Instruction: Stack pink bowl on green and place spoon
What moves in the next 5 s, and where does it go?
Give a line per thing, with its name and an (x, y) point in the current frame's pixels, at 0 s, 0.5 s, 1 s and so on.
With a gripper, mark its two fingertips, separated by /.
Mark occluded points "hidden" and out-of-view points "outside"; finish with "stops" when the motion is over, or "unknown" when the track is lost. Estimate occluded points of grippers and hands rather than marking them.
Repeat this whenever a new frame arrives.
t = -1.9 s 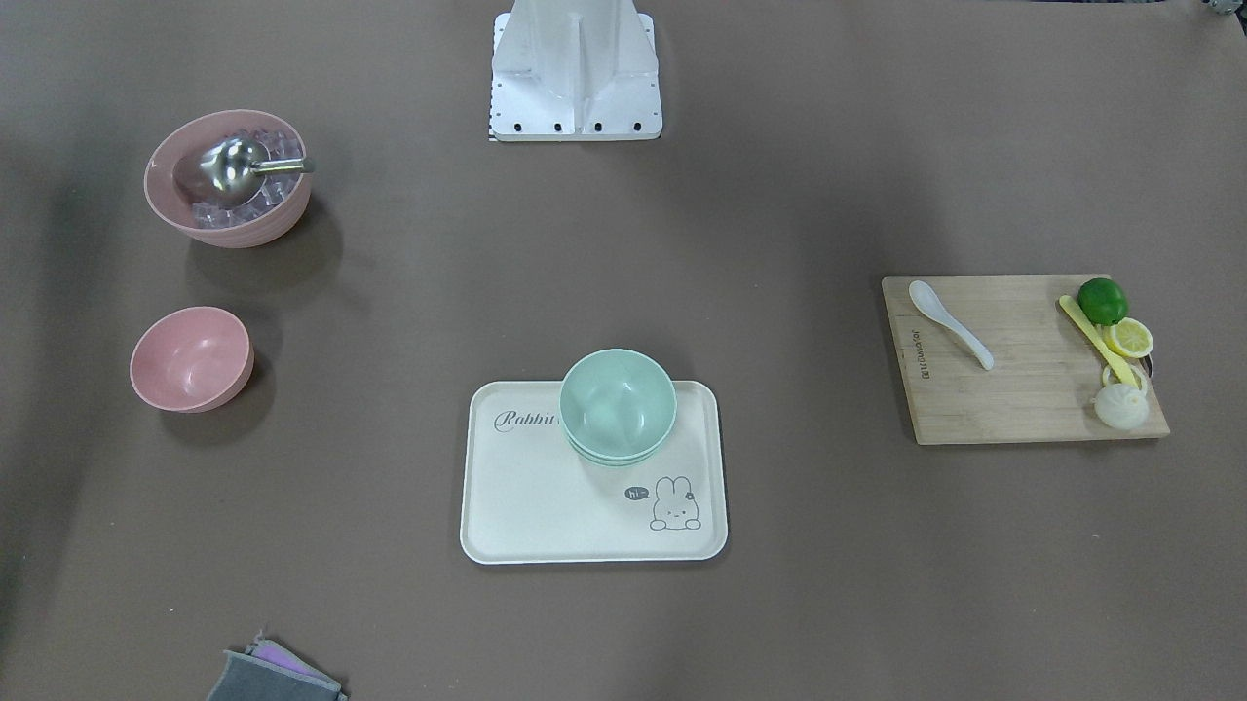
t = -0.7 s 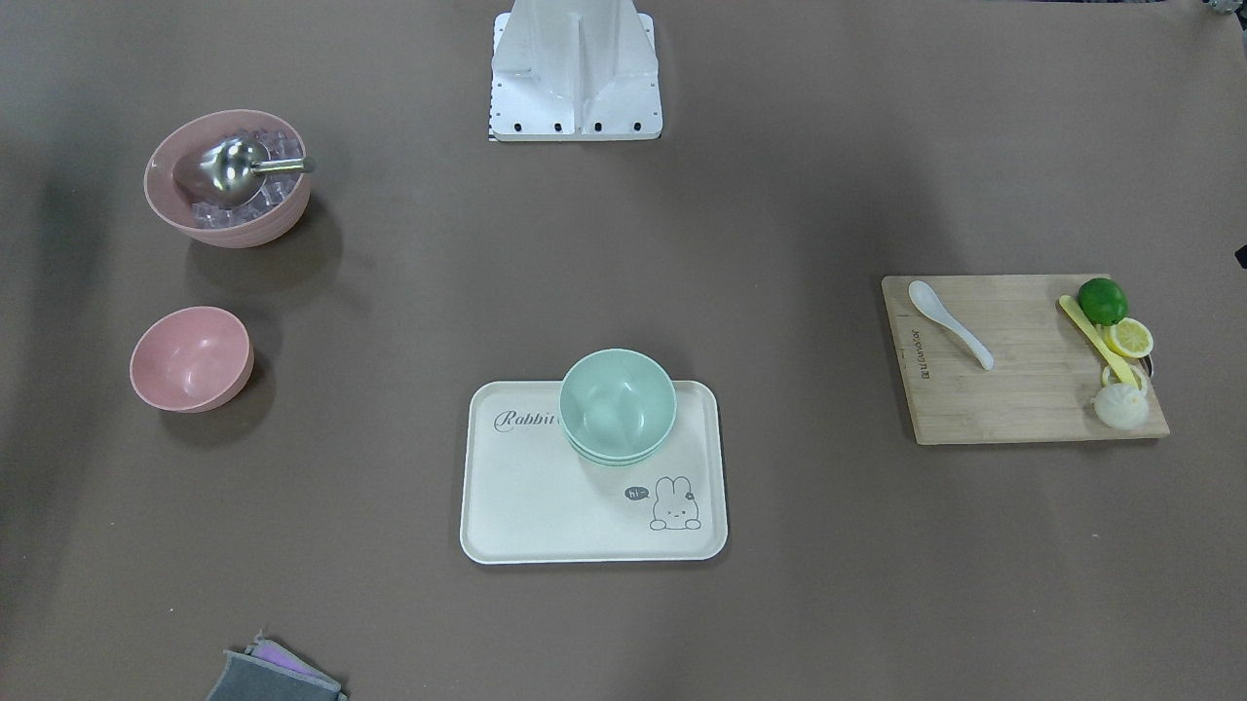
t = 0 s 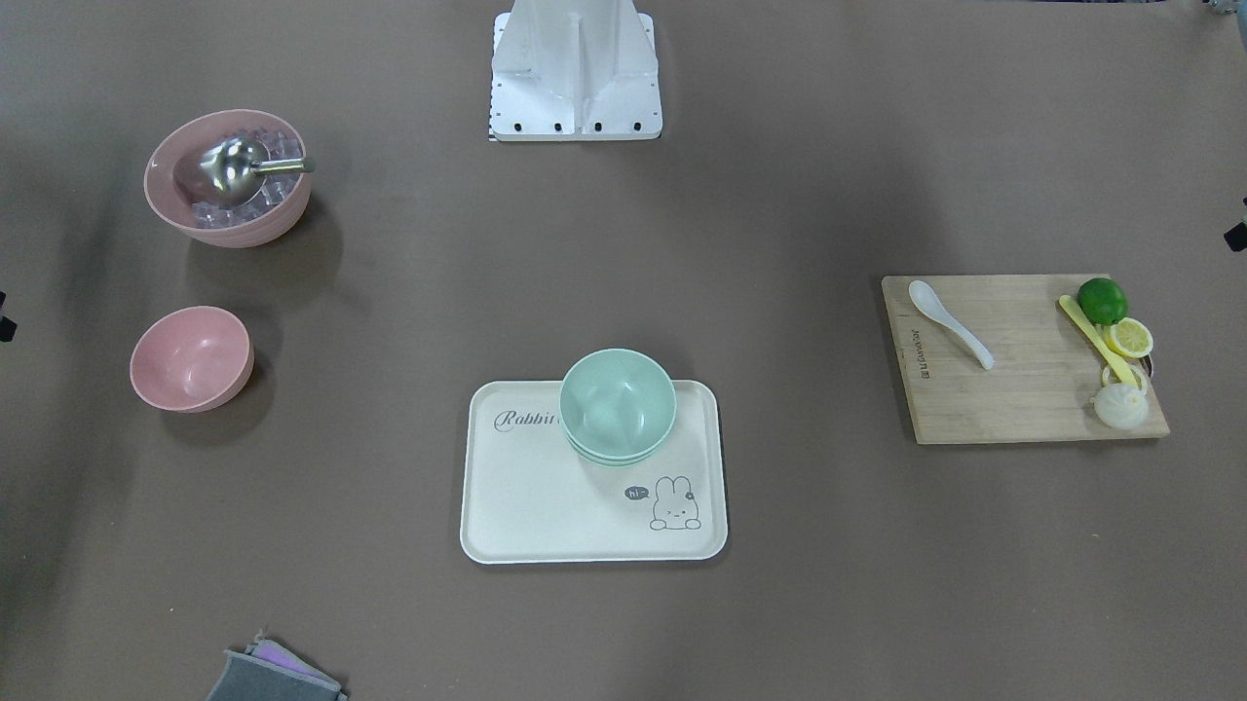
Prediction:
small pink bowl: (191, 360) (191, 360) (191, 360) (208, 361) (276, 364) (344, 367) (441, 364) (546, 358) (618, 360) (618, 377) (618, 395)
robot's left gripper: outside/(1233, 245) outside/(1231, 243) outside/(1230, 239) outside/(1228, 233) outside/(1185, 247) (1127, 269)/(1065, 282) (1038, 312)/(980, 329) (1002, 327)/(949, 345) stops
robot's right gripper: (4, 334)/outside (100, 347)/(25, 349) (145, 362)/(73, 362) (175, 365)/(116, 365) (175, 364)/(168, 364) (278, 370)/(275, 370) (434, 335)/(431, 334) (551, 333)/(548, 332) (572, 355)/(569, 354) (575, 380)/(572, 379) (585, 382)/(565, 376)

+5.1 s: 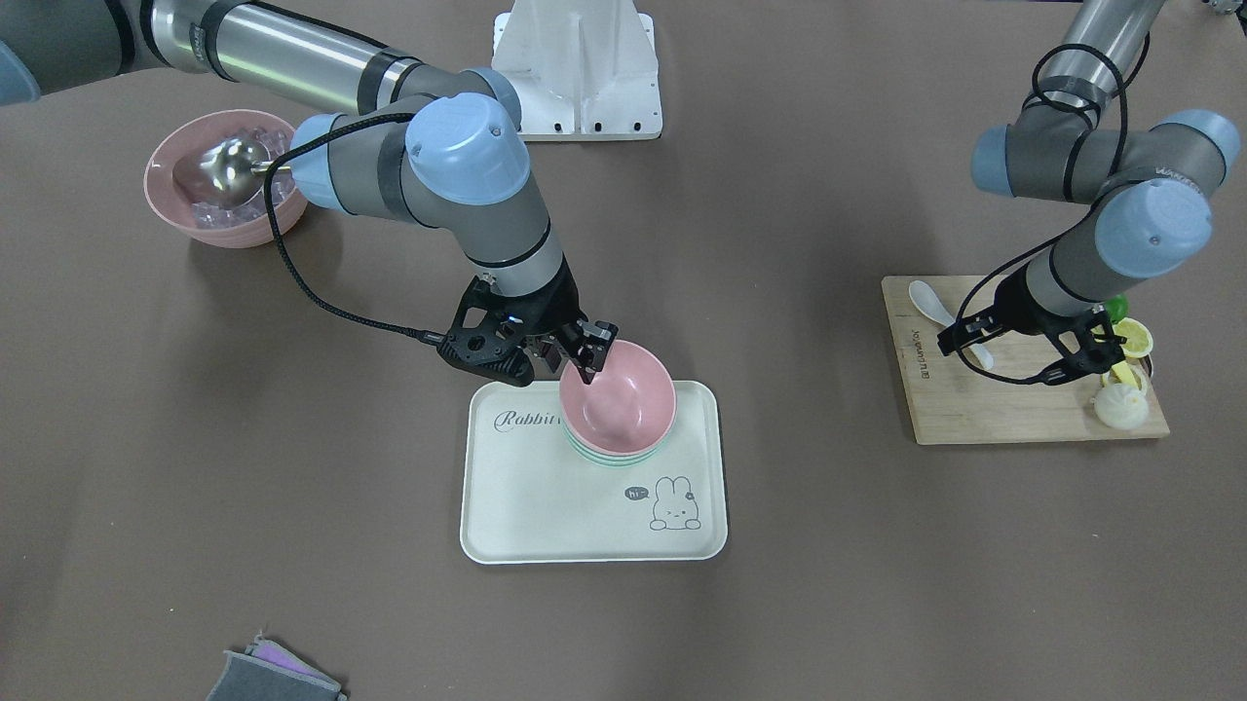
white spoon: (949, 321) (949, 321) (881, 335) (772, 356) (677, 377) (658, 398) (649, 409) stops
robot's left gripper: (996, 330)/(947, 348) (970, 330)/(940, 342) (935, 338)/(932, 340) (796, 352)/(793, 354) (682, 398)/(678, 400) (653, 419)/(634, 427) (755, 357)/(700, 377) (946, 329)/(886, 335) (1151, 303)/(1081, 296) (1232, 287)/(1167, 274) (1244, 266)/(1181, 261)
robot's right gripper: (589, 382)/(562, 374) (608, 380)/(538, 360) (590, 378)/(520, 359) (424, 374)/(354, 360) (244, 356)/(172, 350) (215, 353)/(142, 348) (201, 358)/(128, 352) (74, 359)/outside outside outside outside

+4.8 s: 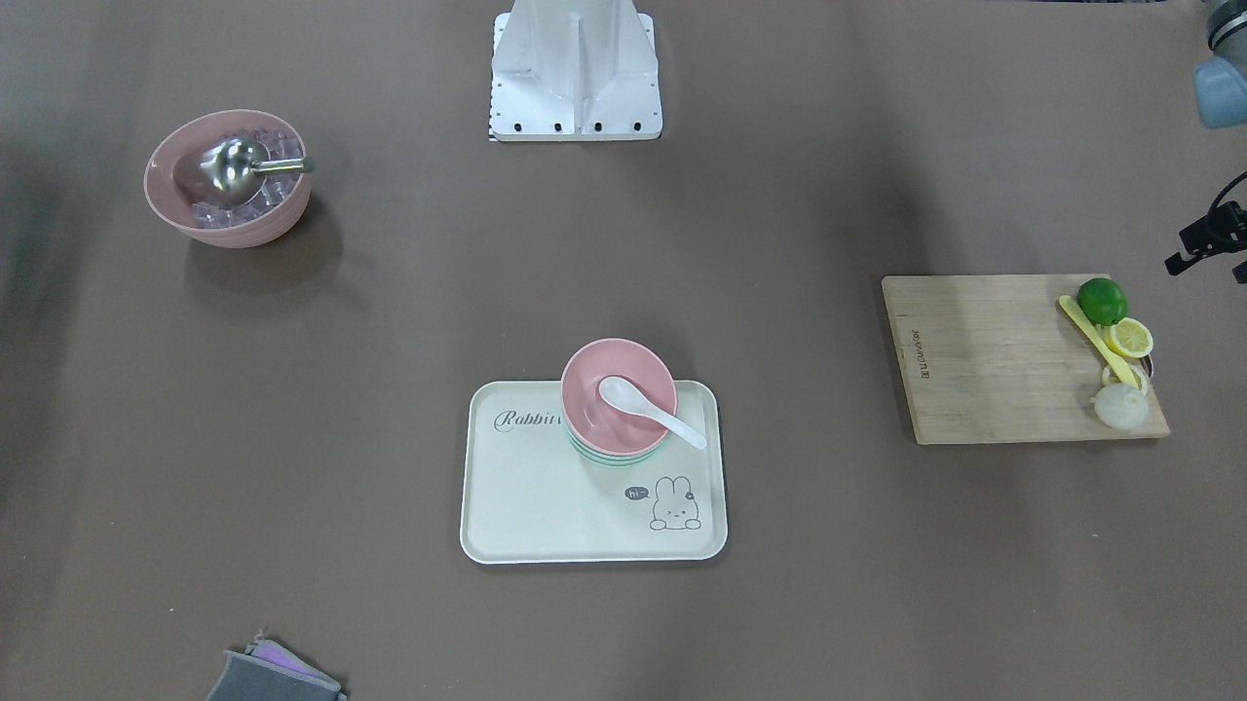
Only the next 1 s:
robot's left gripper: (1238, 278)/(1174, 269) outside/(1197, 246) outside/(1206, 237)

